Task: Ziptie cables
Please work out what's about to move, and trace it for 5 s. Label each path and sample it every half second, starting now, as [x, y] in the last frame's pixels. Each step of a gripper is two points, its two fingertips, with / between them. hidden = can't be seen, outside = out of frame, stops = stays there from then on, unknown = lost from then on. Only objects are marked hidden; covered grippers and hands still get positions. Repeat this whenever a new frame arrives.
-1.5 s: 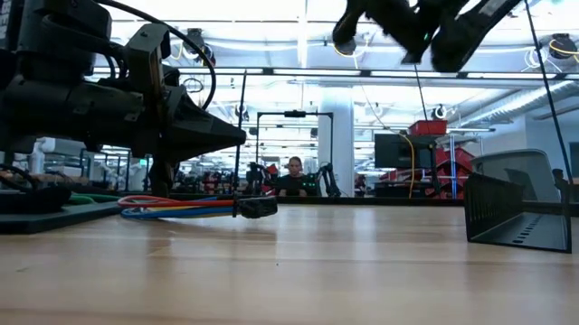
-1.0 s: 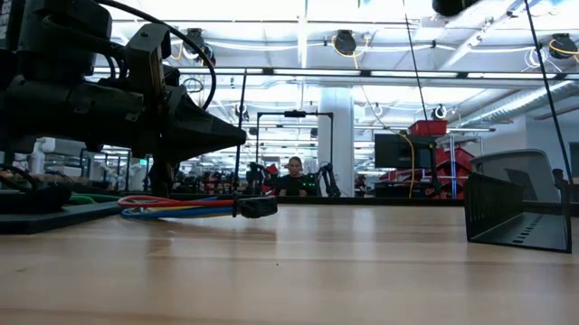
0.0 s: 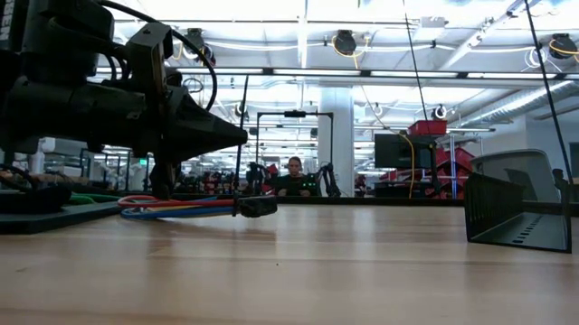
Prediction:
multicolored cable bundle: [195, 207] [195, 206] [194, 206] [193, 206] [194, 206] [193, 206] [192, 205] [190, 197] [188, 189] [186, 188] [184, 212]
black zip tie: [240, 146] [239, 146] [239, 145] [238, 140] [240, 138] [239, 135] [238, 128] [241, 112] [244, 96] [243, 93] [230, 134]
robot's left gripper: [246, 136]/[246, 136] [246, 135]/[246, 135] [247, 129]/[247, 129] [246, 128]/[246, 128] [247, 130]/[247, 130] [245, 127]/[245, 127] [243, 125]/[243, 125] [247, 119]/[247, 119] [250, 111]/[250, 111] [249, 64]/[249, 64] [228, 167]/[228, 167]
robot's right gripper: outside [400, 135]/[400, 135] [335, 189]/[336, 192] [287, 178]/[278, 190] [255, 199]/[241, 206] [247, 215]/[230, 220] [247, 218]/[228, 224] [235, 228]/[233, 229] [235, 233]/[235, 233] [235, 246]/[235, 246] [233, 248]/[232, 248]

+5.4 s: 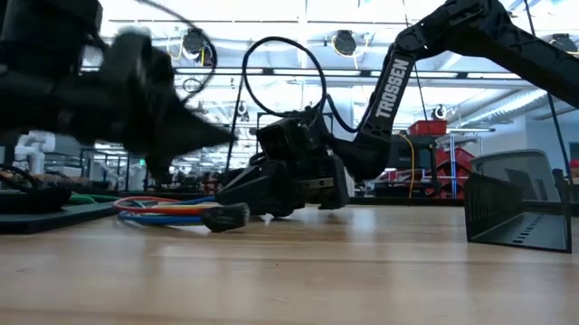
black zip tie: [232, 137] [230, 135] [254, 145] [279, 155] [295, 189] [312, 222] [312, 222] [312, 222] [314, 222] [317, 222] [319, 222]
robot's left gripper: [239, 133]/[239, 133] [238, 128]/[238, 128] [270, 124]/[270, 124] [305, 138]/[306, 114] [247, 193]/[250, 179] [180, 182]/[172, 172] [180, 190]/[170, 186] [182, 191]/[177, 187] [180, 193]/[172, 192] [172, 196]/[163, 195] [160, 200]/[151, 198]
robot's right gripper: [233, 249]/[232, 249] [277, 221]/[277, 221] [388, 144]/[388, 145] [356, 125]/[361, 150] [357, 137]/[369, 167] [390, 125]/[405, 159] [354, 209]/[372, 220] [349, 196]/[365, 204] [330, 204]/[347, 209] [333, 171]/[347, 172] [355, 171]/[349, 171]

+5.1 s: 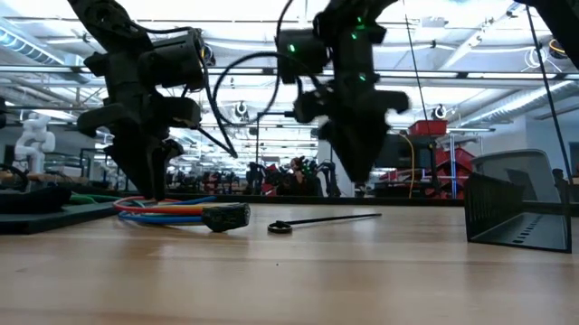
multicolored cable bundle: [181, 213] [181, 213] [181, 213] [181, 213] [181, 213] [181, 213] [181, 213] [182, 213] [179, 207] [166, 193] [159, 183]
black zip tie: [319, 222] [319, 222] [299, 215] [327, 181] [356, 148] [366, 145] [366, 140] [363, 131] [373, 140] [397, 165] [396, 181]
robot's left gripper: [160, 200]/[150, 198] [164, 199]/[160, 198] [166, 198]/[164, 199] [190, 166]/[189, 165] [167, 139]/[159, 132] [148, 152]/[128, 141] [161, 175]/[115, 159] [180, 222]/[137, 225] [172, 269]/[156, 274] [134, 205]/[133, 205] [156, 171]/[155, 171]
robot's right gripper: [365, 181]/[357, 182] [376, 219]/[365, 219] [378, 241]/[378, 241] [421, 173]/[421, 173] [406, 129]/[406, 129] [425, 141]/[425, 141] [420, 134]/[420, 134] [415, 130]/[415, 130] [416, 128]/[416, 128] [430, 135]/[430, 135] [433, 189]/[433, 189]

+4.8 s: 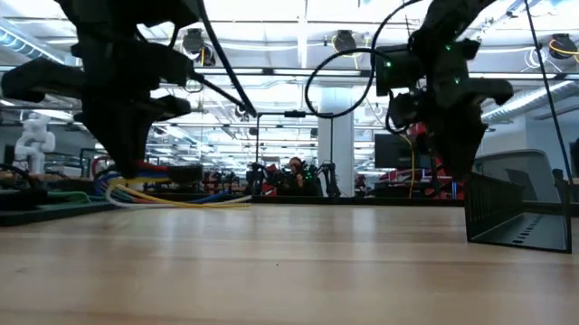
multicolored cable bundle: [157, 185] [162, 181] [167, 176] [163, 174] [156, 173] [153, 172] [153, 171] [154, 172] [153, 176] [152, 178] [152, 180]
black zip tie: [412, 180] [373, 182] [333, 185] [318, 183] [308, 181] [292, 183] [277, 180] [274, 177] [279, 179] [275, 176] [272, 176]
robot's left gripper: [133, 178]/[132, 178] [165, 162]/[165, 162] [160, 159]/[159, 159] [149, 158]/[148, 157] [128, 152]/[127, 152] [118, 149]/[118, 148] [125, 148]/[125, 148] [127, 148]/[126, 148] [119, 176]/[118, 176] [124, 171]/[124, 171] [116, 164]/[115, 164]
robot's right gripper: [458, 182]/[458, 182] [405, 198]/[405, 198] [369, 190]/[369, 190] [358, 183]/[358, 183] [366, 186]/[366, 186] [348, 187]/[348, 187] [344, 191]/[344, 191] [344, 188]/[344, 188] [353, 190]/[353, 190] [341, 185]/[341, 185] [343, 187]/[343, 187]

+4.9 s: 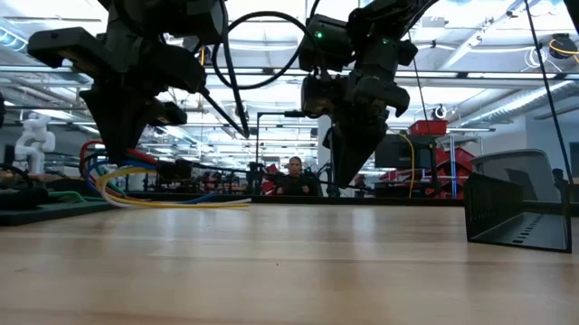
multicolored cable bundle: [151, 180] [154, 183] [156, 186] [157, 194] [157, 201] [157, 203] [158, 199] [159, 193] [160, 189] [161, 187] [162, 193]
black zip tie: [271, 174] [275, 184] [278, 193] [279, 203] [284, 205] [283, 183] [295, 175] [306, 178] [300, 199] [294, 216] [293, 213]
robot's left gripper: [118, 164]/[118, 163] [115, 169]/[114, 168] [135, 165]/[134, 165] [128, 193]/[128, 193] [129, 204]/[129, 204] [125, 219]/[124, 219] [127, 219]/[126, 219] [130, 195]/[130, 195] [137, 181]/[136, 181] [139, 182]/[138, 182] [146, 197]/[146, 197]
robot's right gripper: [340, 186]/[340, 186] [351, 194]/[351, 194] [349, 207]/[349, 207] [346, 206]/[346, 206] [352, 206]/[352, 206] [341, 177]/[341, 177] [319, 145]/[319, 145] [386, 193]/[386, 193] [369, 220]/[369, 220] [361, 218]/[361, 218] [359, 218]/[359, 218]

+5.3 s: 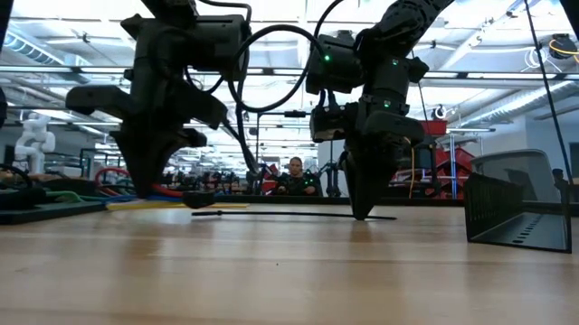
black zip tie: [294, 214] [294, 214] [294, 215] [293, 213] [292, 212] [292, 213] [292, 213] [289, 198] [290, 178] [281, 148] [264, 125]
robot's left gripper: [143, 197]/[143, 197] [139, 197]/[138, 197] [131, 207]/[130, 207] [138, 194]/[138, 194] [146, 195]/[145, 195] [141, 202]/[141, 202] [136, 216]/[136, 216] [133, 218]/[133, 218] [134, 218]/[134, 218] [134, 218]/[133, 218] [138, 215]/[138, 215]
robot's right gripper: [359, 218]/[359, 218] [359, 218]/[359, 218] [358, 218]/[358, 218] [355, 217]/[355, 217] [353, 217]/[353, 217] [354, 217]/[354, 217] [353, 217]/[353, 217] [345, 200]/[345, 200] [348, 185]/[348, 185] [339, 147]/[339, 147] [319, 121]/[319, 121]

